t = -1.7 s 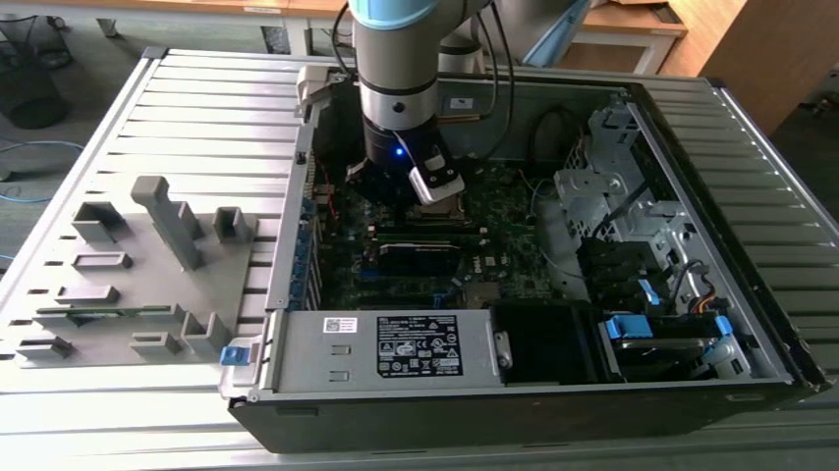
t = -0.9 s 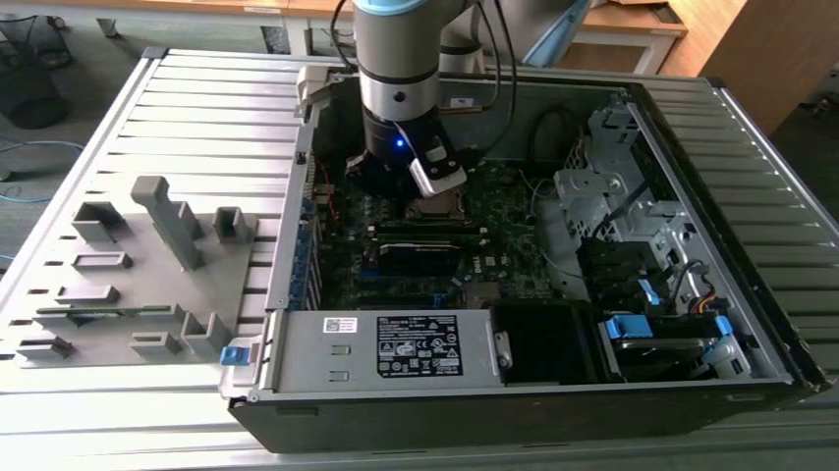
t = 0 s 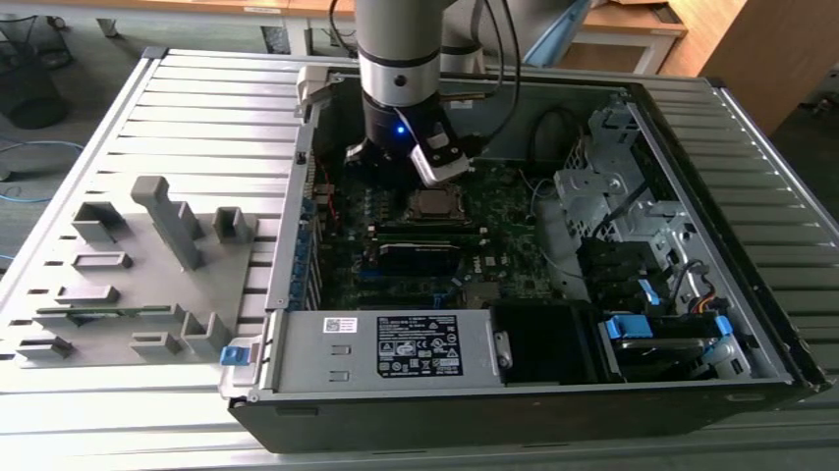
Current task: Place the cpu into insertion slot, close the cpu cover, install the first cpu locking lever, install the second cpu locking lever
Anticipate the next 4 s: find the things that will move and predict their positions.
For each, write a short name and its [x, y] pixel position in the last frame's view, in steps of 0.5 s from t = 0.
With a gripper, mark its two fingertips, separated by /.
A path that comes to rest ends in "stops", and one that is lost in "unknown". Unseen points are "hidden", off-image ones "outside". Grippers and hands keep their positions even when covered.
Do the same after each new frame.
gripper: [404, 209]/[404, 209] [404, 204]/[404, 204] [405, 203]/[404, 203] [406, 203]/[405, 203] [412, 201]/[411, 201] [419, 200]/[419, 200] [427, 197]/[427, 197] [432, 193]/[431, 193] [435, 191]/[435, 191]

